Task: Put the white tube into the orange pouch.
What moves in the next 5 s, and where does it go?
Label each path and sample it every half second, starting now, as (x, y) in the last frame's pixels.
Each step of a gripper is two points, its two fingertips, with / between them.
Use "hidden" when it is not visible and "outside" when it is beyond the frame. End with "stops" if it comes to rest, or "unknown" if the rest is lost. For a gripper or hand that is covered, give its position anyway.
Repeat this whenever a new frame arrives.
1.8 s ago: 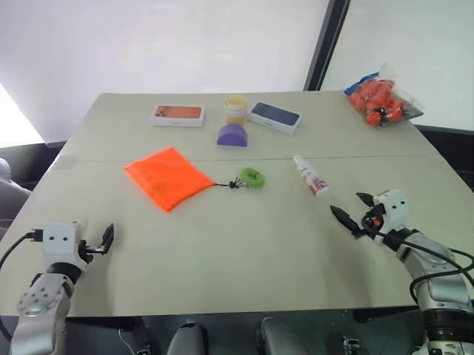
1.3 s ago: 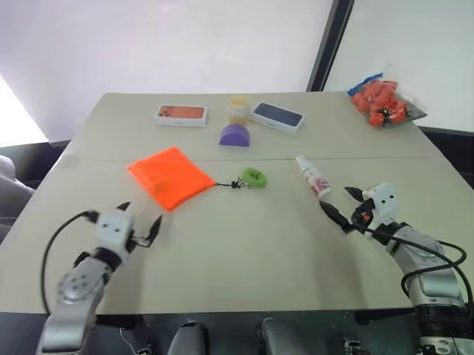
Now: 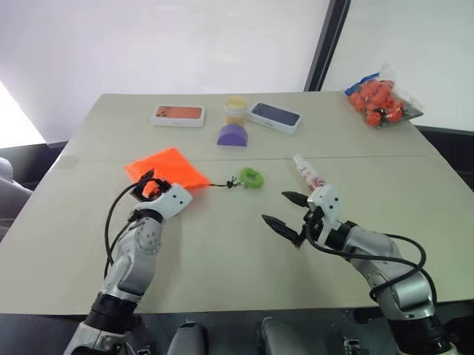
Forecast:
white tube: (311, 176) (311, 176) (311, 176) (311, 176) (311, 176) (311, 176) (311, 176) (311, 176) (311, 176) (310, 175) (282, 186)
left gripper: (153, 169)/(184, 191) (150, 172)/(180, 190) (156, 172)/(185, 193) (168, 176)/(194, 196) (160, 175)/(188, 195) (148, 174)/(178, 192) (153, 176)/(173, 187) (162, 178)/(169, 182) (167, 177)/(172, 180) (170, 177)/(175, 180) (177, 179)/(181, 182)
right gripper: (261, 214)/(281, 192) (261, 216)/(281, 195) (262, 219)/(281, 198) (262, 221)/(281, 199) (261, 221)/(281, 200) (260, 222)/(280, 200) (280, 204)/(303, 187) (305, 181)/(333, 169) (303, 187)/(325, 180) (306, 186)/(321, 181) (282, 197)/(294, 190)

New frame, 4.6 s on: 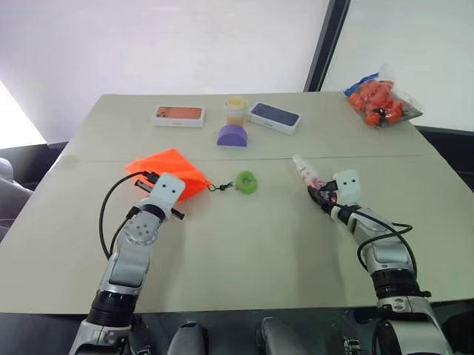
white tube: (310, 175) (275, 188) (239, 202) (230, 199) hidden hidden hidden hidden hidden hidden hidden
orange pouch: (168, 177) (173, 177) (177, 177) (184, 180) (196, 185) (199, 187) (200, 191) (202, 195) stops
green drawstring ring: (247, 182) (247, 182) (247, 182) (247, 182) hidden hidden (250, 180) (250, 180) (250, 180) (248, 181) (254, 173)
left gripper: (171, 177)/(176, 180) (178, 179)/(183, 182) (185, 181)/(190, 184) (195, 187)/(200, 190) (214, 197)/(217, 201) (218, 201)/(221, 205) (205, 206)/(210, 210) (198, 204)/(212, 225) (196, 203)/(212, 226) stops
right gripper: (307, 186)/(320, 181) (276, 200)/(287, 193) (244, 214)/(254, 204) (231, 207)/(240, 197) (222, 200)/(230, 191) (220, 200)/(228, 188) (232, 210)/(246, 190) (244, 195)/(260, 171) (248, 191)/(262, 165) (247, 194)/(258, 168) (258, 181)/(263, 172)

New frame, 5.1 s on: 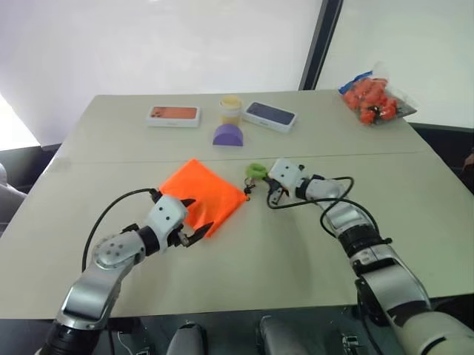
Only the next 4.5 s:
green drawstring ring: (256, 172) (280, 163) (276, 162) (264, 160) (261, 161) (259, 161) (259, 159) (281, 149) (295, 151) (285, 172)
left gripper: (196, 200)/(214, 222) (215, 180)/(236, 206) (236, 175)/(250, 206) (237, 161)/(245, 189) (247, 169)/(253, 195) (253, 174)/(257, 194) (256, 180)/(257, 189) (237, 194)/(237, 199) (225, 203)/(225, 212) (227, 208)/(226, 230)
right gripper: (261, 177)/(265, 172) (285, 172)/(289, 166) (281, 172)/(285, 166) (271, 170)/(275, 164) (268, 171)/(272, 165) (267, 172)/(270, 165) (267, 170)/(270, 164) (288, 156)/(292, 150) (301, 156)/(306, 149) (288, 175)/(298, 160)

